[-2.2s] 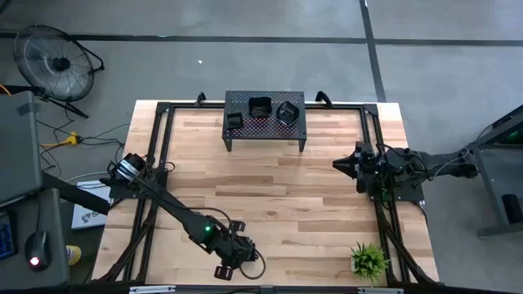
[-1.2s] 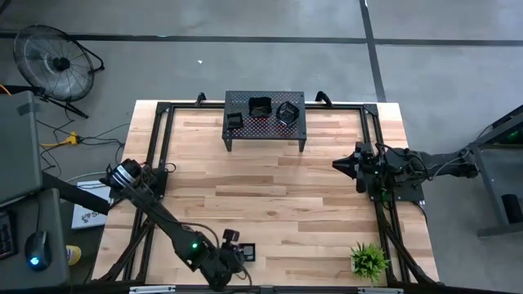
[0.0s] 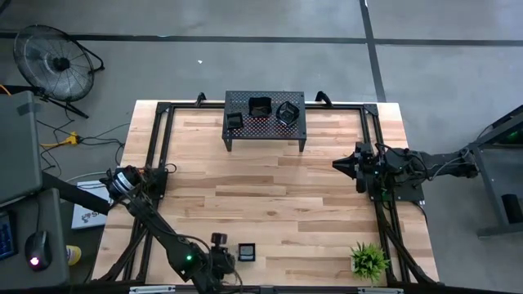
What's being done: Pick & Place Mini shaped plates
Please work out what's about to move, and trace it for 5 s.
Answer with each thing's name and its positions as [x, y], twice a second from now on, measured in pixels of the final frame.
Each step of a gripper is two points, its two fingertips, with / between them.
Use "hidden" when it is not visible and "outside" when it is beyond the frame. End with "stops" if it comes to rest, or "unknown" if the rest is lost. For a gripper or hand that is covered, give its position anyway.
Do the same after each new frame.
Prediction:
robot's left gripper: [233, 259]/[231, 267] [226, 247]/[226, 255] [228, 250]/[229, 256] [231, 252]/[233, 256] [237, 250]/[241, 253] [236, 251]/[239, 254] [236, 250]/[240, 254] [239, 249]/[243, 252] [240, 252]/[241, 253] [242, 254]/[242, 255] [238, 252]/[238, 253]

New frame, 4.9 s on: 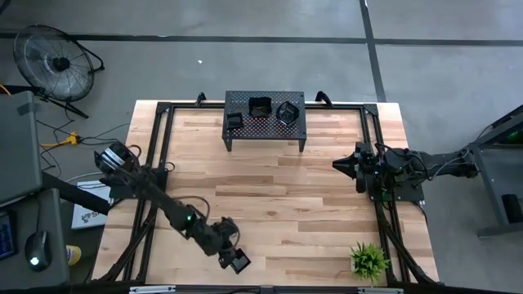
small black square plate: [239, 261] [241, 237] [247, 188] [245, 145] [236, 123] [233, 122] stops
robot's left gripper: [238, 254]/[238, 254] [242, 231]/[242, 231] [246, 182]/[246, 182] [246, 134]/[246, 134] [231, 112]/[231, 112] [228, 111]/[228, 111] [232, 107]/[232, 107] [236, 107]/[236, 107] stops

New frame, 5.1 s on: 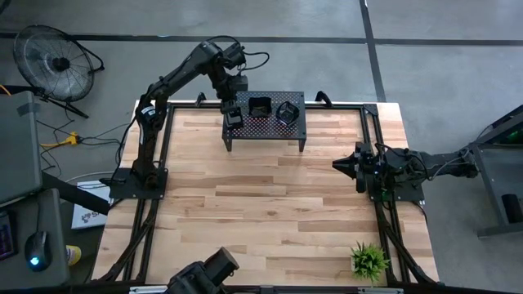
robot's left gripper: [235, 110]/[235, 110] [235, 110]/[235, 111] [234, 107]/[234, 111] [232, 104]/[233, 111] [255, 93]/[255, 103] [273, 132]/[274, 143] [256, 148]/[258, 159] [220, 151]/[221, 161] [209, 153]/[211, 162] stops

